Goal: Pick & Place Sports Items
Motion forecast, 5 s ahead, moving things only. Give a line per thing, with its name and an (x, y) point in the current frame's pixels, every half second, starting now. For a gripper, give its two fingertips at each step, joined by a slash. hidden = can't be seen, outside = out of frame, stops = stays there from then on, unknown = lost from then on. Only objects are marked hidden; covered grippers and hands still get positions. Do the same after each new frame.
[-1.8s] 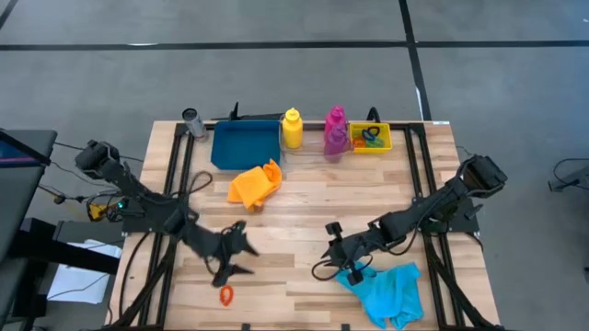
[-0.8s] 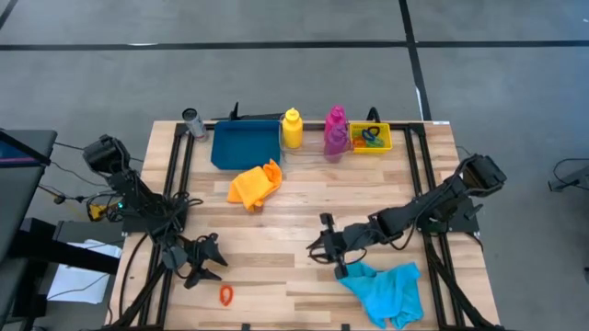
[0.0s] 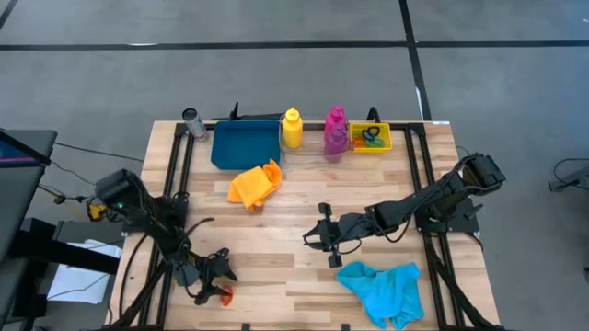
red-orange ring band: (226, 295) (225, 295) (239, 272) (253, 250) (266, 230) (275, 221) (287, 216) (296, 217) (297, 214) stops
robot's left gripper: (235, 283)/(229, 298) (231, 291)/(226, 301) (228, 297)/(228, 298) (249, 282)/(248, 284) (278, 218)/(278, 220) (285, 213)/(285, 214) (293, 213)/(293, 214) (304, 212)/(304, 213) (304, 208)/(304, 209) stops
robot's right gripper: (304, 244)/(303, 238) (304, 244)/(303, 238) (304, 244)/(303, 238) (301, 244)/(300, 237) (294, 240)/(293, 233) (291, 219)/(291, 212) (291, 223)/(291, 216) (291, 224)/(291, 217) (292, 225)/(292, 218) (293, 217)/(294, 211) (294, 216)/(295, 210)

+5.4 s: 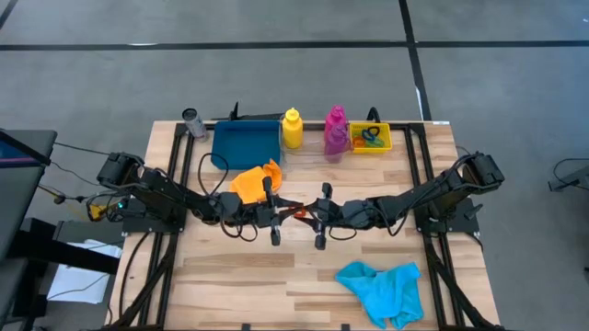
red-orange ring band: (299, 211) (299, 210) (298, 211) (299, 211) (300, 209) (316, 168) (354, 120) (367, 116) (364, 129) (362, 142) (361, 141)
robot's left gripper: (304, 206)/(304, 208) (305, 205)/(306, 207) (306, 205)/(306, 207) (305, 201)/(306, 208) (300, 183)/(304, 199) (273, 165)/(280, 178) (249, 167)/(255, 180) (245, 166)/(250, 178) (245, 166)/(250, 178) (256, 189)/(257, 203) (274, 184)/(278, 197)
robot's right gripper: (294, 216)/(295, 210) (293, 220)/(294, 213) (294, 217)/(294, 216) (294, 217)/(294, 217) (295, 216)/(295, 216) (313, 169)/(313, 169) (358, 106)/(358, 106) (375, 124)/(375, 124) (372, 128)/(374, 128) (370, 134)/(375, 131) (361, 144)/(366, 139)

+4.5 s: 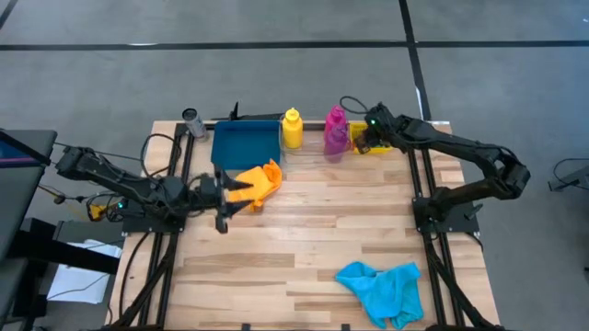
robot's left gripper: (255, 187)/(256, 200) (275, 187)/(277, 200) (263, 171)/(270, 181) (263, 170)/(270, 181) (261, 169)/(269, 179) (247, 159)/(257, 168) stops
robot's right gripper: (369, 133)/(375, 131) (363, 140)/(369, 135) (341, 195)/(344, 189) (315, 186)/(317, 179) (278, 176)/(279, 170) (271, 156)/(274, 151) (269, 162)/(271, 157) (261, 162)/(263, 157) (266, 159)/(269, 154) stops

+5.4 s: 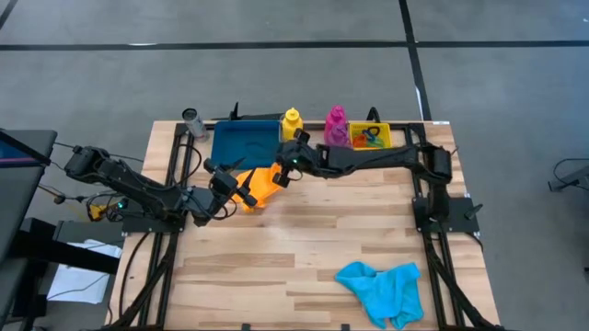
orange towel: (258, 186) (278, 176) (301, 180) (323, 185) stops
robot's left gripper: (246, 158)/(256, 167) (243, 155)/(253, 163) (267, 183)/(272, 195) (289, 201)/(292, 215) (307, 198)/(309, 214) (311, 193)/(311, 206) (314, 194)/(314, 208) (314, 195)/(314, 209) (314, 196)/(313, 205) (314, 201)/(314, 206) (314, 203)/(314, 203)
robot's right gripper: (276, 152)/(276, 152) (305, 140)/(305, 140) (326, 136)/(326, 136) stops

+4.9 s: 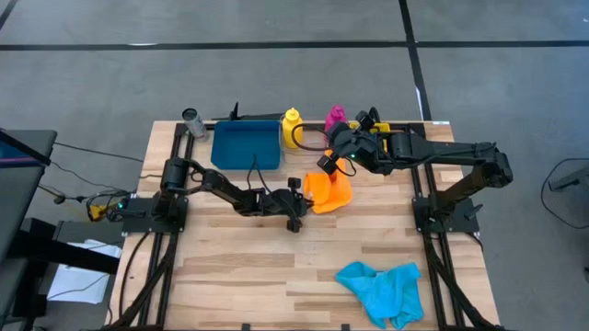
orange towel: (328, 185) (327, 188) (319, 191) (302, 182) (288, 173) (288, 172) (290, 172) (292, 173) (291, 173) (289, 172) (284, 178)
robot's left gripper: (314, 202)/(314, 204) (312, 199)/(312, 199) (285, 176)/(285, 176) (254, 164)/(254, 164) (235, 154)/(235, 154) (233, 145)/(233, 145) (245, 155)/(245, 155) (247, 165)/(247, 165) (235, 142)/(235, 142) (234, 141)/(234, 141) (234, 157)/(234, 157)
robot's right gripper: (328, 132)/(328, 132) (328, 132)/(328, 132) (329, 133)/(329, 133) (336, 134)/(336, 134) (348, 131)/(348, 131) (347, 133)/(347, 133) (345, 136)/(345, 136) (345, 137)/(345, 137) (346, 137)/(346, 137) (345, 143)/(345, 143) (341, 152)/(341, 152)

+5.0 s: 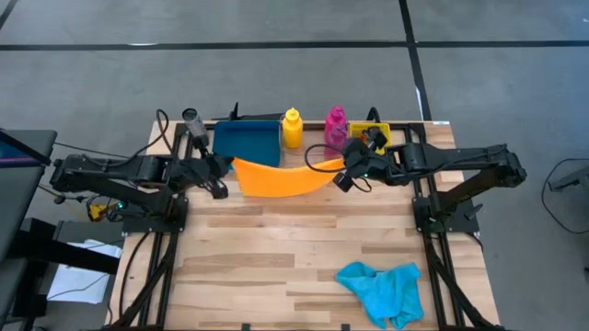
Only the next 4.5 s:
orange towel: (284, 178) (287, 193) (289, 200) (292, 204) (293, 211) (294, 218) (295, 223) (296, 226) stops
robot's left gripper: (234, 157)/(234, 157) (234, 180)/(234, 180) (240, 188)/(240, 188) (244, 217)/(244, 217) (239, 234)/(239, 234) (240, 239)/(240, 239) (247, 247)/(247, 248) (254, 249)/(254, 256) (251, 253)/(250, 266) (242, 260)/(244, 272)
robot's right gripper: (341, 152)/(341, 152) (340, 175)/(340, 175) (338, 196)/(338, 195) (335, 212)/(335, 212) (336, 239)/(336, 239) (340, 249)/(340, 249) (341, 257)/(341, 257) (341, 263)/(341, 254) stops

